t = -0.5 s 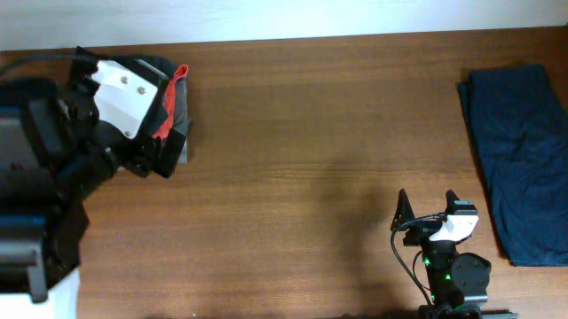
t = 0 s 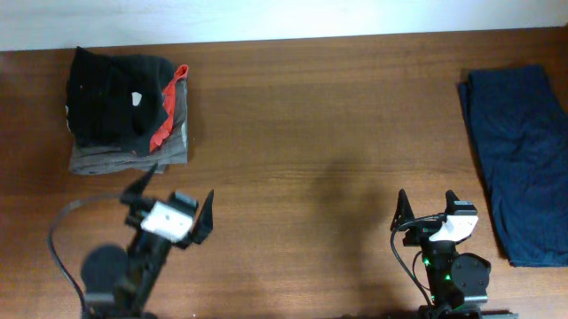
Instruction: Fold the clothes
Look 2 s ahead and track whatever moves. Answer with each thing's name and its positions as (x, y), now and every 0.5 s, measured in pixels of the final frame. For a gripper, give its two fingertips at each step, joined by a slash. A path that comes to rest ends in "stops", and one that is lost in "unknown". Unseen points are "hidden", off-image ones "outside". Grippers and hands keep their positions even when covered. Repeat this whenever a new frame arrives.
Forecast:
robot's left gripper: (157, 162)/(208, 187) (175, 196)/(219, 215) stops

